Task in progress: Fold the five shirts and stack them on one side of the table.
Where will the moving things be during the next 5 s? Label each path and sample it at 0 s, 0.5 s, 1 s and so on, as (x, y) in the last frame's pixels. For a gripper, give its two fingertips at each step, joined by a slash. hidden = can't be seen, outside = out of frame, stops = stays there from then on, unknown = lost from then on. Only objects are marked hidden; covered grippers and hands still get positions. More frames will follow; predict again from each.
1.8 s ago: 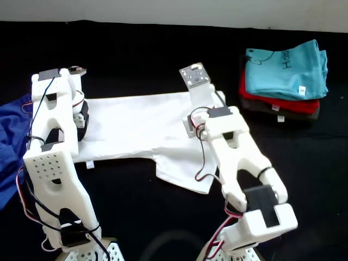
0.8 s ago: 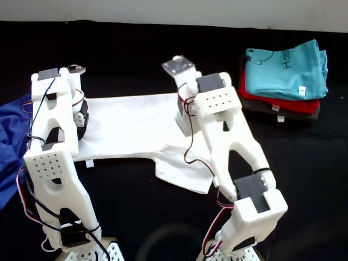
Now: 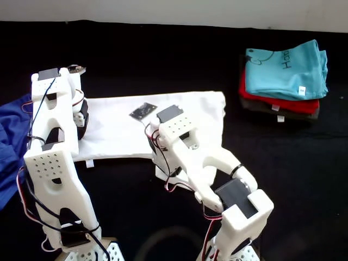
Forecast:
white shirt: (148, 133) (148, 133) (148, 133) (148, 133) (148, 133) (147, 132) (145, 130) (140, 127) stops
right gripper: (172, 170)/(177, 167) (172, 158)/(176, 156) (165, 173)/(169, 170) (173, 175)/(181, 170) (176, 181)/(186, 176) (183, 165)/(188, 161) (187, 144)/(190, 142) (188, 117)/(191, 116) (181, 125)/(187, 125) (173, 130)/(181, 130) (169, 123)/(173, 121)

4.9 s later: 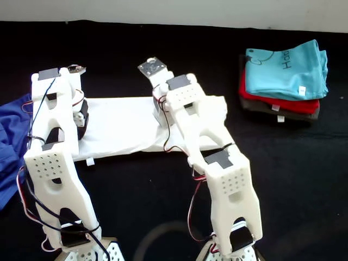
white shirt: (140, 127) (140, 127) (140, 127) (140, 127) (140, 127) (139, 127) (123, 127) (125, 125) (147, 123) (156, 122) (157, 121)
left gripper: (80, 140)/(76, 138) (80, 137)/(76, 135) (81, 134)/(76, 133) (82, 130)/(77, 130) (70, 128)/(59, 130) (71, 133)/(64, 134) (53, 130)/(49, 130) (76, 115)/(71, 116) (141, 112)/(136, 111) (180, 112)/(169, 109) (176, 108)/(161, 104)
right gripper: (165, 123)/(170, 121) (184, 123)/(189, 122) (203, 123)/(208, 122) (222, 123)/(227, 122) (230, 157)/(235, 156) (233, 166)/(238, 165) (242, 168)/(247, 169) (248, 168)/(254, 169) stops

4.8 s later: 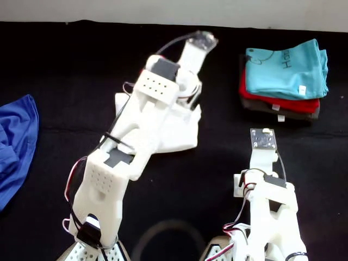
left gripper: (191, 110)/(173, 105) (153, 104)/(144, 103) (184, 132)/(177, 129) (180, 132)/(174, 129) (177, 132)/(171, 129) (195, 131)/(189, 127) (193, 133)/(187, 130) (183, 139)/(178, 136) (140, 147)/(135, 145) (96, 155)/(91, 154) (79, 158)/(74, 158)
right gripper: (249, 168)/(254, 169) (249, 168)/(254, 169) (249, 168)/(254, 169) (249, 168)/(254, 169) (249, 168)/(254, 169) (249, 168)/(254, 169) (249, 168)/(254, 169) (248, 168)/(254, 168) (248, 167)/(254, 167) (248, 166)/(253, 167) (235, 150)/(243, 151)

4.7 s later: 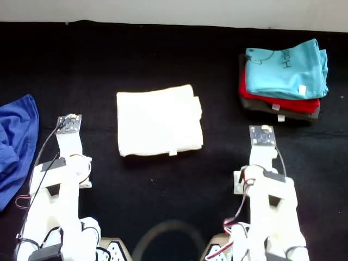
white shirt: (160, 121) (160, 121) (160, 121) (160, 121) (161, 121) (162, 121) (180, 112) (224, 90) (259, 72) (262, 73) (266, 74)
right gripper: (248, 166)/(253, 166) (227, 140)/(236, 141) (205, 114)/(219, 115) (186, 102)/(205, 102) (177, 108)/(196, 107) (182, 110)/(190, 110) (200, 99)/(205, 99) (238, 71)/(243, 71) (270, 48)/(275, 49) (277, 51)/(282, 52) (284, 53)/(288, 54)

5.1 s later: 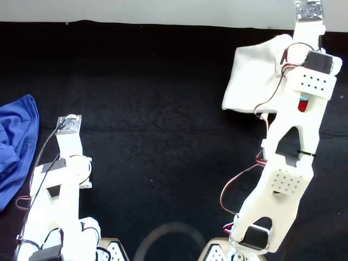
white shirt: (266, 74) (265, 53) (279, 45) (282, 59) (284, 67) (286, 69) (292, 70) stops
right gripper: (285, 54)/(290, 55) (272, 32)/(277, 32) (289, 25)/(294, 26) (297, 43)/(302, 43) (305, 52)/(320, 50) (311, 52)/(333, 53) (317, 64)/(338, 67) (317, 60)/(337, 64) (269, 61)/(288, 62) (257, 70)/(274, 68) (277, 50)/(293, 50)

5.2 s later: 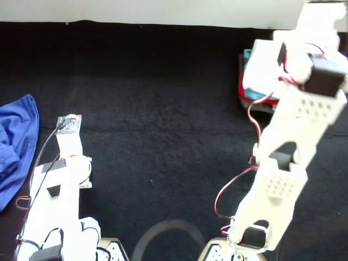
right gripper: (288, 34)/(303, 36) (283, 82)/(300, 83) (226, 160)/(234, 158) (220, 157)/(226, 156) (214, 159)/(220, 158) stops

